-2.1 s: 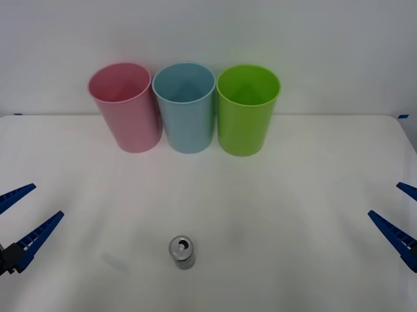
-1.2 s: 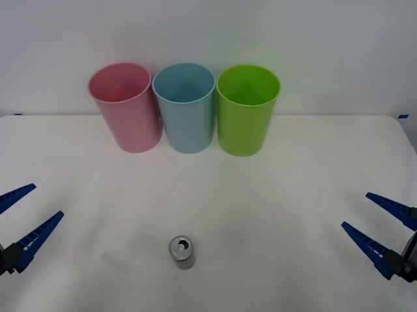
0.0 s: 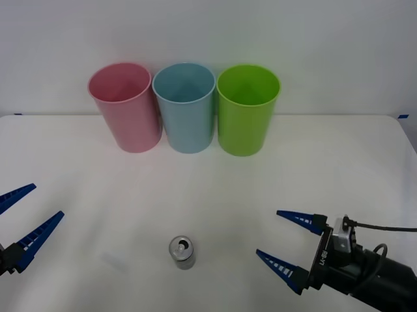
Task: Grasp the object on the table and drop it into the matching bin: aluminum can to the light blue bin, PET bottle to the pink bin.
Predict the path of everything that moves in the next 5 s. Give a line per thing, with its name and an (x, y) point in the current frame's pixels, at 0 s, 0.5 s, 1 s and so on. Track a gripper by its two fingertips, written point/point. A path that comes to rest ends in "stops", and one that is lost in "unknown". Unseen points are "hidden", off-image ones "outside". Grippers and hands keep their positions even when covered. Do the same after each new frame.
aluminum can: (182, 252) (182, 252) (182, 252) (182, 252) (184, 251) (185, 249) (193, 240) (210, 219) (227, 198) (231, 164) (220, 117)
robot's right gripper: (262, 248)/(280, 213) (231, 255)/(251, 216) (202, 268)/(222, 227) (180, 270)/(201, 229) (166, 263)/(188, 225) (168, 260)/(185, 229) (177, 245)/(178, 242) (193, 238)/(194, 236) (217, 205)/(218, 203) (221, 153)/(223, 152) (210, 101)/(212, 100)

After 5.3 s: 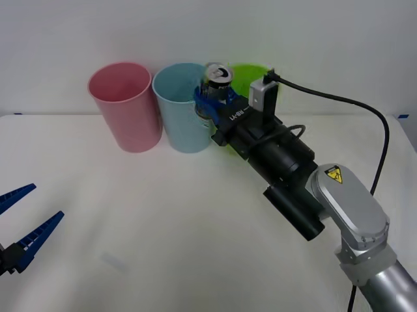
aluminum can: (214, 92) (198, 63) (186, 50) (182, 59) (183, 81) hidden hidden hidden hidden hidden hidden
robot's right gripper: (202, 84)/(204, 83) (188, 56)/(190, 55) (178, 43)/(180, 43) (173, 45)/(176, 44) (160, 48)/(193, 41) (167, 52)/(207, 42) (194, 81)/(234, 64) (237, 126)/(273, 101) (281, 169)/(315, 141) (317, 214)/(347, 184) (335, 238)/(365, 205)

